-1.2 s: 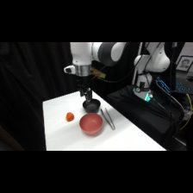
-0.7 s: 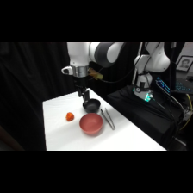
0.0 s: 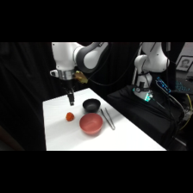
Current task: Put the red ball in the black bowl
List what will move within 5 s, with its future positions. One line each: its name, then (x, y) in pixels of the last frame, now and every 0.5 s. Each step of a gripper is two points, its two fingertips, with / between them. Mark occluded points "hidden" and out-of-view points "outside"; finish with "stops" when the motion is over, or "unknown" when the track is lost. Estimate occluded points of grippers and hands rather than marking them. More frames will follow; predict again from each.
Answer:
red ball: (70, 117) (70, 117) (70, 117) (70, 117) (70, 117) (70, 115) (70, 110) (75, 104) (81, 98) (87, 99) (89, 103)
robot gripper: (72, 105)/(69, 99) (67, 111)/(67, 104) (66, 115)/(69, 109) (67, 119)/(70, 113) (68, 120)/(71, 115) (69, 117)/(71, 114) (69, 112)/(71, 109) (74, 106)/(76, 103) (80, 99)/(81, 97) (86, 101)/(87, 98) (89, 104)/(89, 101)

